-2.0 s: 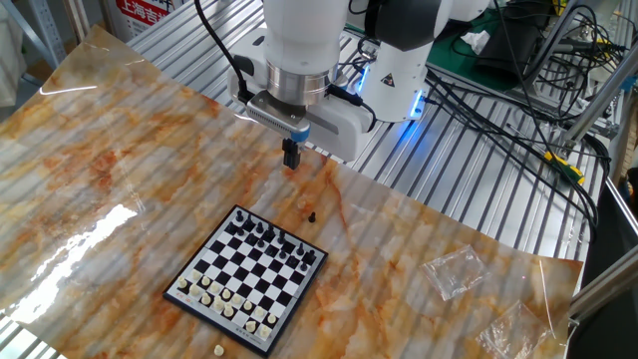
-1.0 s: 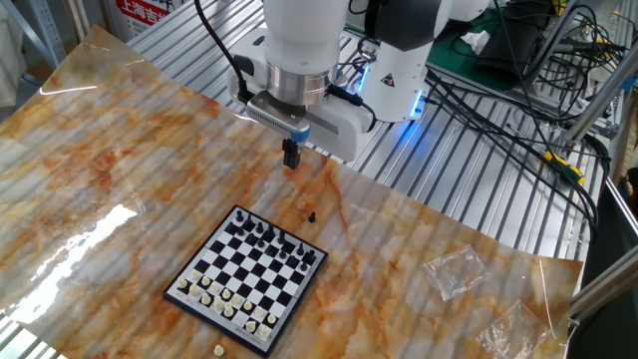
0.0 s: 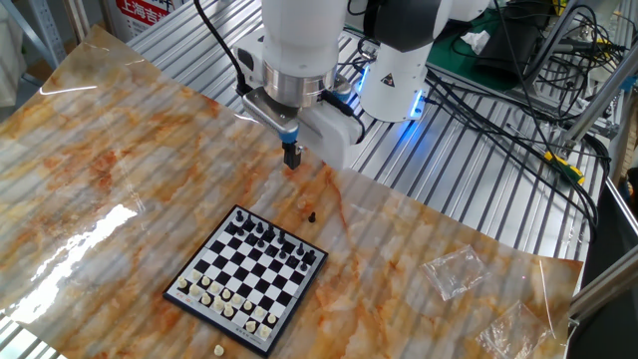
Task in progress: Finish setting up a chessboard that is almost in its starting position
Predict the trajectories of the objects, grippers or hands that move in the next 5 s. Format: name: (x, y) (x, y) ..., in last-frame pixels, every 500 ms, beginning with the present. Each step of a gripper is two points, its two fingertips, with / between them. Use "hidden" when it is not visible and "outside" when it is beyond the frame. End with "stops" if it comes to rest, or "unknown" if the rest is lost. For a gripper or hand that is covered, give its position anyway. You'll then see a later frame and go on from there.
gripper: (291, 165)/(291, 165) (291, 166)/(291, 166) (292, 174)/(292, 174) (292, 180)/(292, 180) (290, 189)/(290, 189) stops

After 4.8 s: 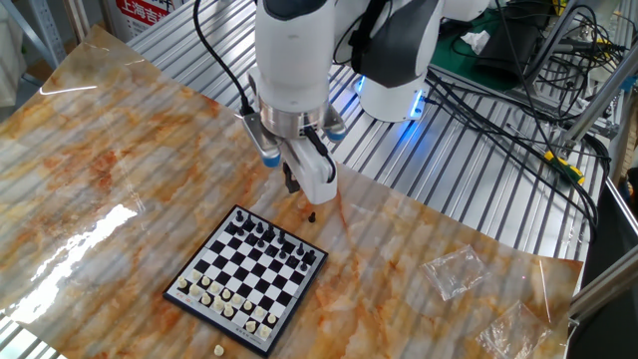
gripper: (292, 189)/(292, 189) (294, 190)/(294, 190) (303, 193)/(303, 193) (314, 196)/(314, 196) (316, 198)/(316, 198) (314, 200)/(314, 200) (316, 204)/(316, 204) (318, 209)/(318, 209) stops

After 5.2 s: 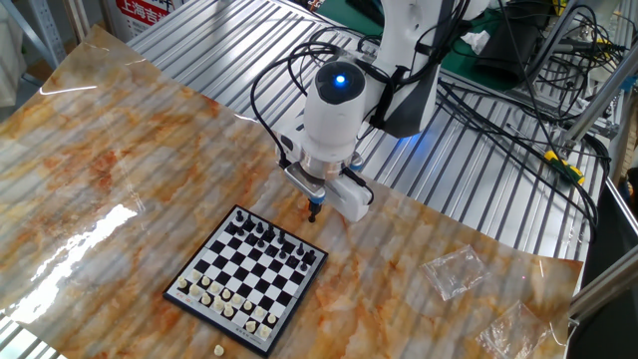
gripper: (315, 211)/(315, 211) (315, 212)/(315, 212) (315, 212)/(315, 212) (315, 212)/(315, 212) (301, 202)/(330, 227) (301, 203)/(330, 228) (301, 203)/(330, 228) (301, 203)/(330, 228) (301, 203)/(330, 228) (315, 213)/(315, 213) (315, 211)/(315, 211)

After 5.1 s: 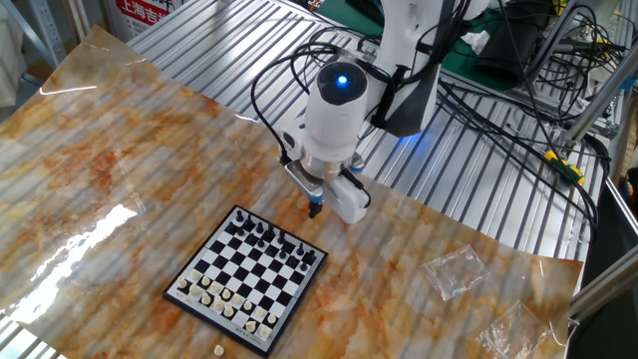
gripper: (315, 211)/(315, 211) (313, 210)/(313, 210) (307, 211)/(307, 211) (302, 212)/(302, 212) (301, 217)/(301, 217) (300, 227)/(300, 227) (299, 231)/(299, 232) (299, 233)/(299, 233) (295, 236)/(295, 236) stops

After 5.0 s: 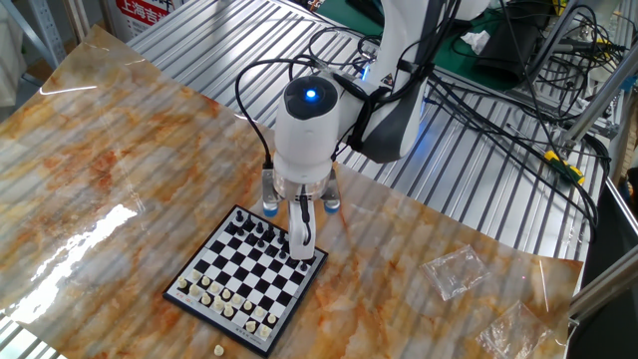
gripper: (294, 239)/(294, 239) (293, 240)/(293, 240) (292, 240)/(292, 240) (292, 240)/(292, 240) (292, 240)/(292, 240) (292, 240)/(292, 240) (292, 240)/(292, 240) (292, 240)/(292, 240) (292, 240)/(292, 240) (294, 220)/(296, 257) (293, 216)/(297, 255)

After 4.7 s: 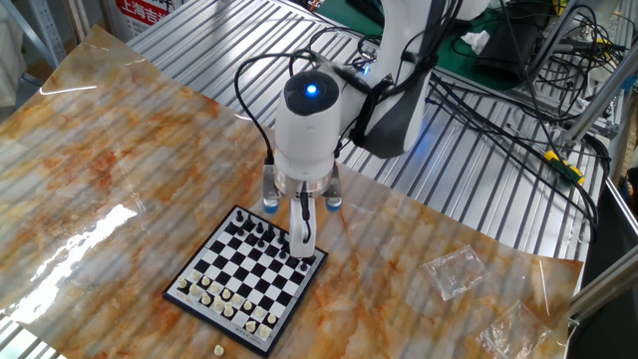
gripper: (295, 217)/(297, 255) (291, 216)/(298, 255) (288, 216)/(297, 255) (279, 217)/(296, 254) (279, 217)/(296, 254) (279, 217)/(296, 254) (283, 234)/(283, 235) (285, 235)/(285, 235) (279, 243)/(279, 243) (266, 255)/(266, 255) (254, 276)/(254, 276)

